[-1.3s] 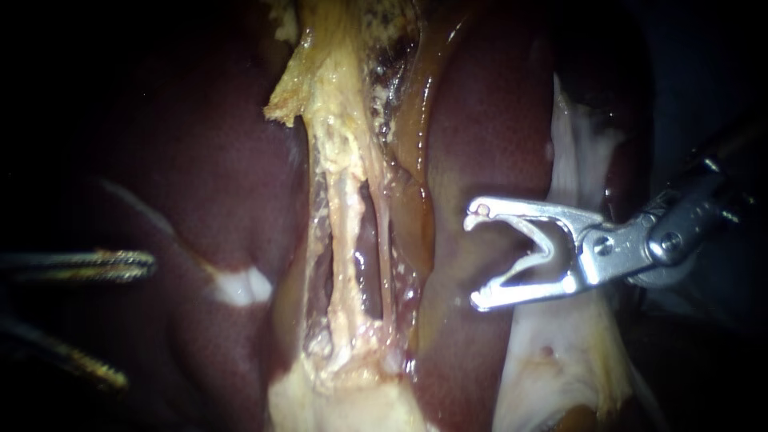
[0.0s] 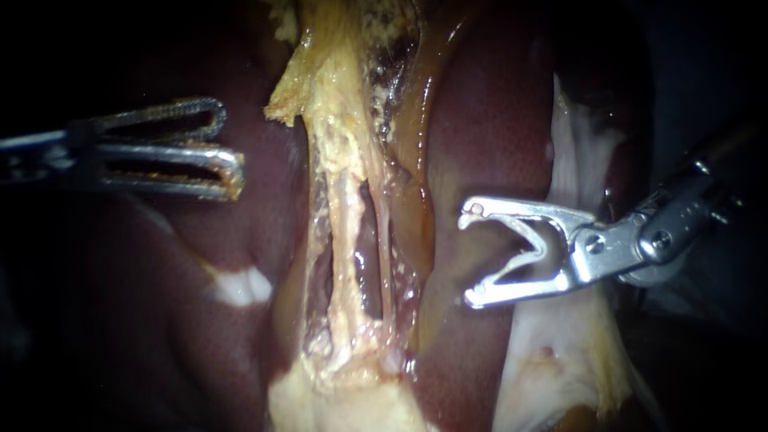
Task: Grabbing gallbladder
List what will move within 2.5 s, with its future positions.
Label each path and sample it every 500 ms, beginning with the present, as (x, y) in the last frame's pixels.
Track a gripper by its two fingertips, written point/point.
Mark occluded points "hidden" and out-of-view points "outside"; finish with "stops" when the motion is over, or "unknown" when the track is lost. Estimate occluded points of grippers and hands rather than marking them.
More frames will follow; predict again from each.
left gripper: (241, 175)/(224, 118) (320, 130)/(293, 80) (314, 108)/(288, 64) (300, 112)/(269, 62) (296, 116)/(259, 61) (322, 120)/(283, 65)

